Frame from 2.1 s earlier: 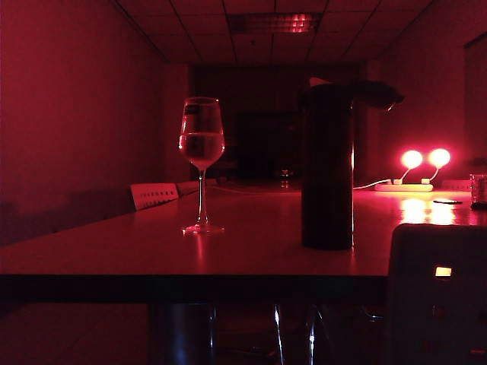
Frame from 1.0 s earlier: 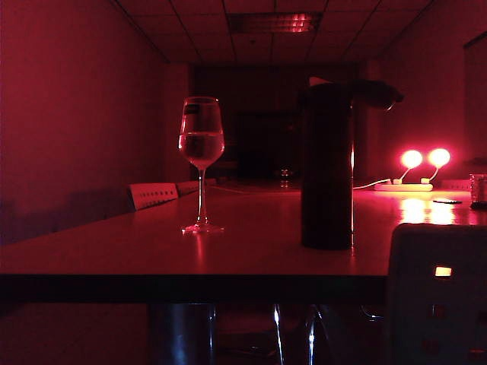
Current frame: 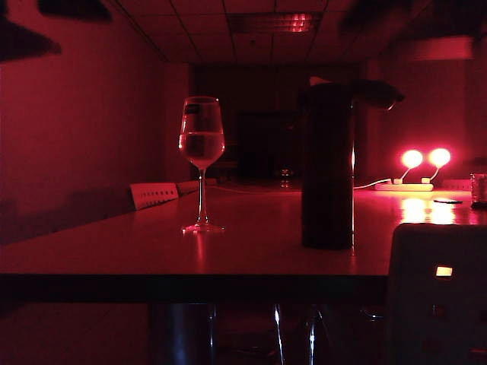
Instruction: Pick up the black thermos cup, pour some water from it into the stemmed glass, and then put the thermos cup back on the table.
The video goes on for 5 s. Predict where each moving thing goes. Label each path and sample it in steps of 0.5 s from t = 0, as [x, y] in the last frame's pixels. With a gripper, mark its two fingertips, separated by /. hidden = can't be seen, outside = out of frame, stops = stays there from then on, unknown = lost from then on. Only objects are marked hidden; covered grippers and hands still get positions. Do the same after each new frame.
black thermos cup: [330, 163] [330, 163] [330, 163] [331, 163] [331, 161] [318, 113] [298, 52] [288, 63] [280, 79] [271, 81] [265, 79]
robot's left gripper: [55, 45]/[105, 14] [70, 53]/[120, 30] [78, 73]/[128, 55] [78, 74]/[128, 58] [78, 74]/[128, 57] [80, 61]/[131, 43] [103, 54]/[152, 38] [134, 63]/[179, 49] [142, 89]/[187, 77] [161, 103]/[203, 90] [171, 102]/[211, 87]
robot's right gripper: [340, 24]/[389, 41] [333, 115]/[385, 128] [299, 145]/[347, 155] [289, 145]/[335, 154] [297, 154]/[330, 161] [296, 123]/[329, 128] [268, 51]/[298, 51] [261, 59]/[287, 53] [254, 88]/[276, 75] [251, 95]/[269, 76] [239, 95]/[253, 71]

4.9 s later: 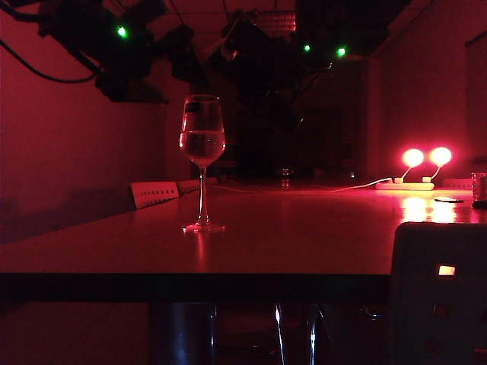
black thermos cup: [264, 79] [268, 80] [269, 78] [265, 75] [263, 78] [263, 78] [264, 77] [266, 77] [267, 77] [266, 71] [266, 68]
robot's left gripper: [170, 100]/[210, 85] [170, 107]/[210, 93] [172, 106]/[212, 94] [173, 114]/[212, 102] [172, 115]/[212, 103] [172, 117]/[212, 105] [171, 120]/[211, 108] [171, 120]/[211, 108] [171, 122]/[211, 110] stops
robot's right gripper: [237, 94]/[252, 72] [247, 96]/[259, 71] [247, 96]/[256, 70] [244, 91]/[251, 62] [242, 102]/[247, 73] [243, 99]/[246, 69] [246, 96]/[249, 66] [250, 96]/[252, 66] [253, 96]/[253, 66] [253, 87]/[253, 56] [252, 86]/[252, 55]

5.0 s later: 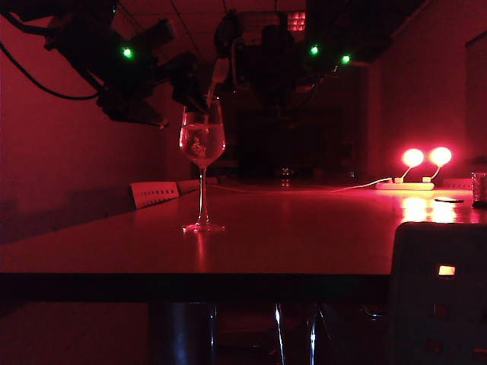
black thermos cup: [266, 68] [264, 66] [264, 64] [265, 63] [272, 55] [286, 30] [298, 6] hidden [362, 19] [360, 86] [358, 139]
robot's left gripper: [170, 124]/[210, 112] [170, 124]/[210, 112] [170, 125]/[210, 113] [169, 127]/[210, 115] [169, 126]/[209, 114] [160, 80]/[201, 66] outside outside outside [155, 43]/[196, 5] [164, 78]/[205, 46]
robot's right gripper: [252, 86]/[252, 55] [251, 85]/[251, 54] [250, 83]/[250, 51] [250, 83]/[251, 52] [247, 68]/[263, 44] [260, 23]/[286, 14] outside outside outside [321, 66]/[356, 69] [311, 134]/[345, 134]

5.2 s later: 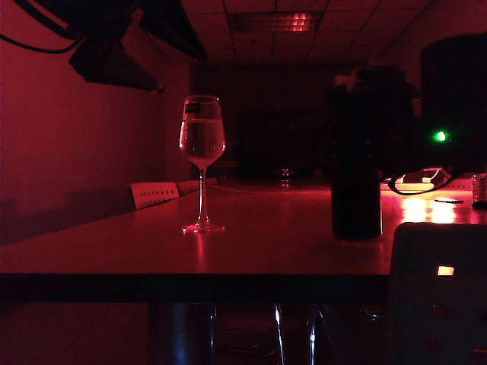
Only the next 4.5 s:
robot's left gripper: [166, 88]/[207, 57] [166, 92]/[208, 62] [164, 98]/[206, 67] [151, 49]/[191, 5] outside outside outside [12, 100]/[14, 98] [3, 135]/[5, 133] outside
robot's right gripper: [322, 152]/[356, 152] [327, 157]/[361, 159] [319, 155]/[367, 157] [346, 121]/[398, 126] outside outside outside outside outside outside

